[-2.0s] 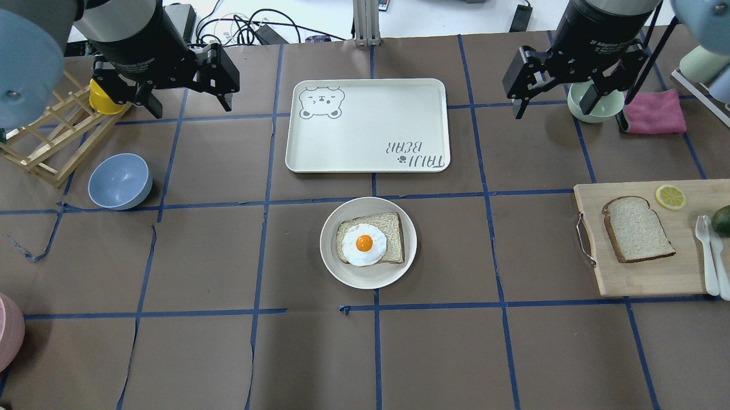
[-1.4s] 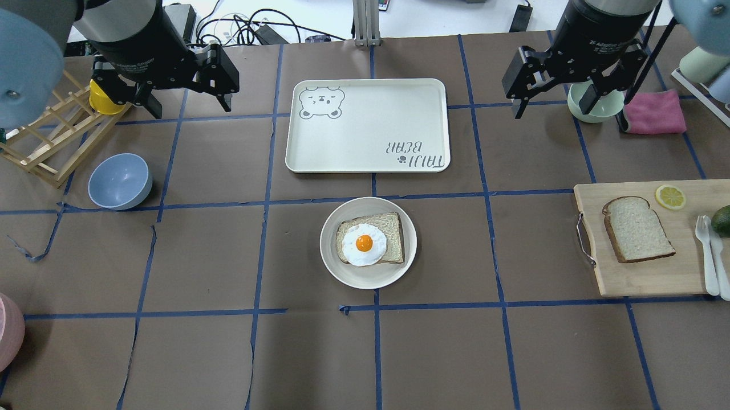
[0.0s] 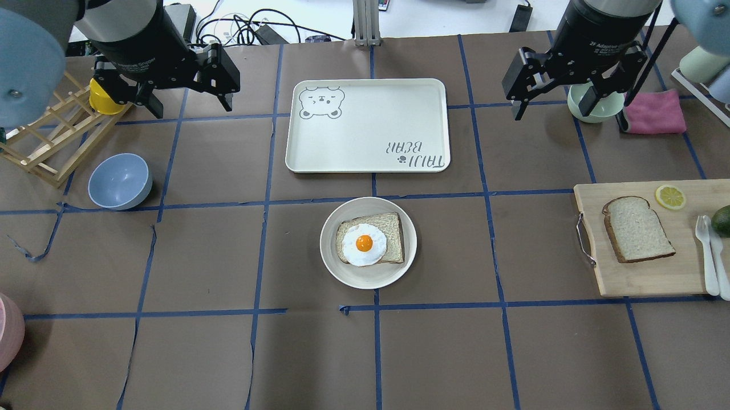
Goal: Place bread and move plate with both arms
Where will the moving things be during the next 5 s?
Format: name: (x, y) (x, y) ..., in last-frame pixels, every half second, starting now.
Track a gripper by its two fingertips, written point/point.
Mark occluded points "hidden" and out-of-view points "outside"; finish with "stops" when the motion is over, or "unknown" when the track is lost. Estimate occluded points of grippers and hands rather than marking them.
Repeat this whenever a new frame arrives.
robot's right gripper: (518, 115)/(580, 112) (518, 116)/(581, 113) (518, 117)/(580, 113) (518, 123)/(577, 119) (561, 149)/(615, 150) (586, 184)/(637, 188) (591, 207)/(629, 212) (600, 216)/(632, 221) (604, 221)/(633, 226) (609, 224)/(623, 227) (615, 224)/(619, 224)

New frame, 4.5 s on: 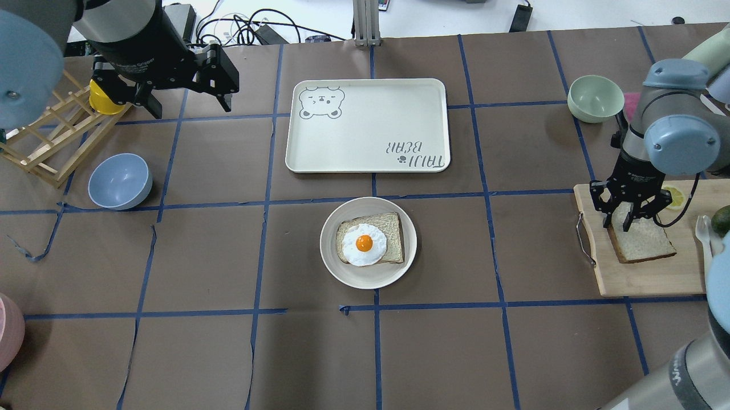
plain bread slice: (639, 231) (636, 227) (632, 223) (624, 214) (601, 204) (517, 211) (449, 226) (380, 243) (375, 243) stops
robot's right gripper: (608, 224)/(624, 227) (615, 224)/(619, 224) (620, 213)/(621, 213) (620, 196)/(622, 196) (593, 183)/(595, 183) (497, 189)/(498, 190) (406, 214)/(407, 215) (368, 225)/(369, 225) (359, 226)/(360, 226) (349, 217)/(354, 219) (362, 176)/(396, 189)

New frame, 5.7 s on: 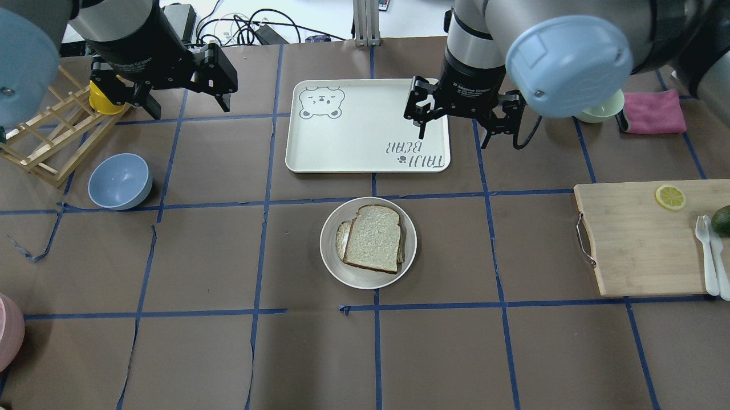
plain bread slice: (373, 239) (373, 239) (373, 239) (373, 239) (373, 239) (373, 239) (371, 236) (367, 229) (364, 188) (362, 146) (364, 134)
round white plate: (368, 243) (368, 243) (368, 243) (368, 243) (368, 243) (368, 243) (366, 240) (361, 233) (357, 194) (355, 152) (358, 140)
bread slice with fried egg: (370, 240) (370, 240) (370, 240) (370, 240) (370, 240) (370, 240) (368, 238) (364, 231) (359, 193) (356, 151) (358, 139)
robot's left gripper: (160, 115)/(223, 108) (170, 125)/(231, 117) (211, 176)/(263, 169) (257, 218)/(301, 209) (290, 243)/(329, 233) (306, 254)/(337, 246) (317, 252)/(328, 250) (316, 240)/(318, 240) (311, 208)/(312, 208) (309, 159)/(310, 159) (313, 126)/(314, 125)
robot's right gripper: (430, 137)/(487, 145) (455, 143)/(515, 142) (473, 137)/(531, 134) (482, 138)/(541, 134) (504, 137)/(566, 132) (508, 134)/(571, 129) (508, 127)/(571, 122) (505, 120)/(567, 115) (505, 119)/(568, 114) (507, 118)/(570, 113) (517, 116)/(580, 112)

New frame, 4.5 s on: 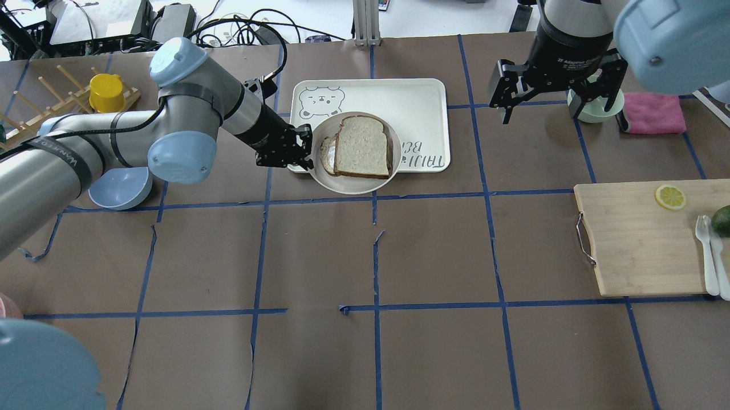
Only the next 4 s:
plain bread slice: (362, 147) (364, 135) (366, 123) (368, 114) stops
round white plate: (355, 153) (358, 140) (360, 128) (363, 119) stops
bread slice with fried egg: (356, 151) (358, 140) (361, 128) (363, 119) stops
robot's left gripper: (309, 162)/(310, 162) (313, 127)/(314, 126) (317, 126)/(319, 125) (321, 130)/(323, 129) (310, 130)/(328, 120) (279, 124)/(317, 106) (228, 133)/(281, 117) (169, 138)/(231, 134) (158, 127)/(220, 125)
robot's right gripper: (507, 118)/(570, 114) (516, 116)/(579, 112) (525, 115)/(588, 113) (526, 115)/(589, 113) (525, 115)/(588, 113) (525, 114)/(589, 112) (514, 116)/(578, 113) (514, 127)/(577, 124) (514, 129)/(577, 125)

